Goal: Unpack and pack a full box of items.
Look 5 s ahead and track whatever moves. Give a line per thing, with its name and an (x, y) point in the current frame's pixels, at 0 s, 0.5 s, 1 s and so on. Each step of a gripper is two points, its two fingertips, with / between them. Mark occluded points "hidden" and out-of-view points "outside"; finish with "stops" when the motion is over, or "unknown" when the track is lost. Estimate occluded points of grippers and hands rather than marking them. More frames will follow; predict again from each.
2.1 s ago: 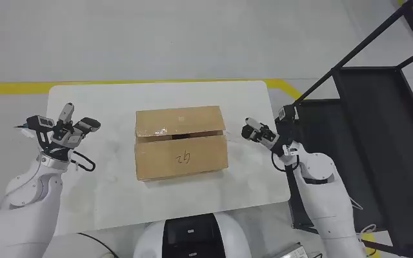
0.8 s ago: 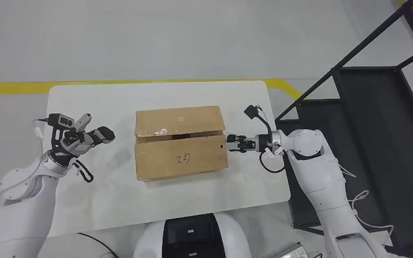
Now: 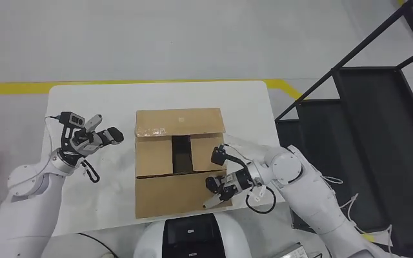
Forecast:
robot's left gripper: (123, 131)/(98, 116) (132, 149)/(113, 134) (143, 131)/(129, 114) (150, 110)/(123, 84) (155, 75)/(129, 46) (147, 101)/(118, 77) (144, 154)/(124, 135) (154, 134)/(136, 114) (158, 96)/(135, 72) (153, 91)/(154, 75) (144, 90)/(152, 81)
robot's right gripper: (205, 208)/(208, 186) (200, 212)/(207, 190) (203, 219)/(209, 193) (203, 217)/(209, 193) (205, 214)/(212, 190) (208, 215)/(213, 192) (201, 219)/(209, 194) (204, 216)/(210, 193) (206, 213)/(211, 191) (207, 211)/(212, 190) (202, 206)/(211, 187)

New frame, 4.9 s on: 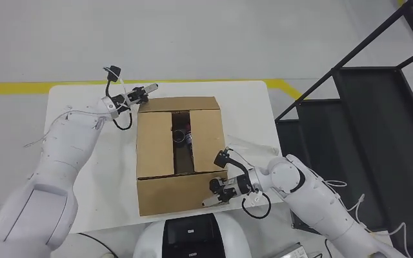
robot's left gripper: (146, 94)/(157, 86) (127, 88)/(118, 82) (123, 103)/(106, 98) (124, 101)/(108, 95) (122, 101)/(110, 95) (112, 98)/(72, 95) (106, 109)/(69, 100) (115, 131)/(113, 116) (135, 134)/(138, 124) (143, 117)/(140, 116) (184, 117)/(200, 116)
robot's right gripper: (204, 206)/(212, 187) (193, 199)/(203, 182) (167, 157)/(187, 155) (166, 159)/(186, 158) (147, 158)/(171, 162) (116, 164)/(139, 157) (100, 177)/(130, 165) (106, 191)/(132, 168) (165, 191)/(174, 164) (193, 174)/(197, 158) (218, 166)/(215, 157)

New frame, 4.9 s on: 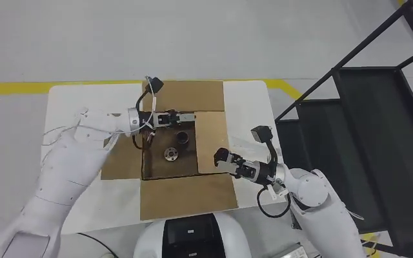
robot's left gripper: (179, 118)/(194, 117) (192, 120)/(210, 119) (218, 126)/(229, 118) (234, 133)/(241, 122) (197, 104)/(192, 98) (119, 92)/(95, 88) (85, 91)/(40, 89) (83, 90)/(38, 86) (80, 88)/(33, 82) (78, 88)/(29, 84) (78, 88)/(29, 84)
robot's right gripper: (218, 166)/(215, 156) (216, 170)/(213, 160) (211, 186)/(213, 172) (222, 176)/(225, 169) (242, 156)/(246, 164) (214, 149)/(226, 163) (230, 140)/(237, 155) (227, 135)/(238, 153) (217, 129)/(237, 138) (181, 137)/(217, 135) (182, 141)/(216, 134)

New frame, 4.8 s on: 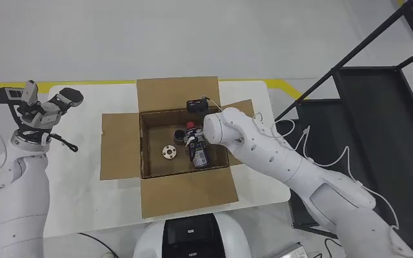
spray can with red cap: (197, 146) (197, 146) (197, 146) (197, 146) (196, 145) (194, 142) (196, 136) (218, 136) (243, 139) (268, 123) (299, 111)
robot's right gripper: (182, 141)/(216, 134) (183, 144)/(216, 136) (181, 148)/(213, 141) (183, 149)/(209, 143) (185, 148)/(205, 144) (183, 146)/(199, 142) (185, 139)/(203, 134) (216, 135)/(231, 131) (233, 141)/(245, 136) (239, 132)/(251, 128) (309, 102)/(315, 107)

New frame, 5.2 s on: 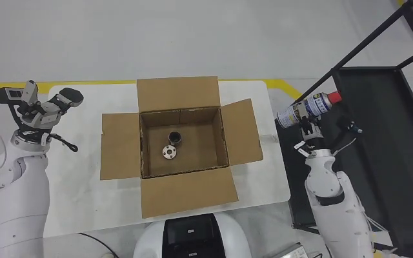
spray can with red cap: (308, 110) (297, 110) (286, 107) (279, 104) (273, 106) (271, 106) (269, 106) (267, 110) stops
robot's right gripper: (301, 104)/(308, 110) (290, 104)/(299, 110) (278, 102)/(290, 108) (271, 100)/(284, 105) (265, 102)/(279, 106) (262, 103)/(277, 107) (260, 104)/(274, 107) (252, 105)/(281, 112) (256, 103)/(285, 110) (269, 104)/(300, 111) (300, 105)/(329, 112)

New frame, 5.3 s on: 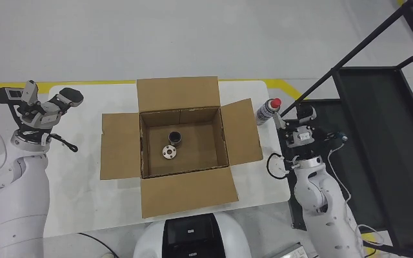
dark metal tube: (175, 139) (175, 139) (175, 139) (175, 139) (175, 139) (175, 139) (174, 139) (180, 142) (193, 146) (217, 158) (228, 163)
robot's right gripper: (272, 114)/(306, 107) (212, 129)/(246, 104) (186, 153)/(212, 125) (182, 154)/(208, 128) (167, 148)/(192, 123) (161, 150)/(186, 128) (163, 146)/(183, 128) (164, 145)/(175, 135) (188, 150)/(201, 137) (221, 166)/(234, 154) (223, 166)/(235, 154)

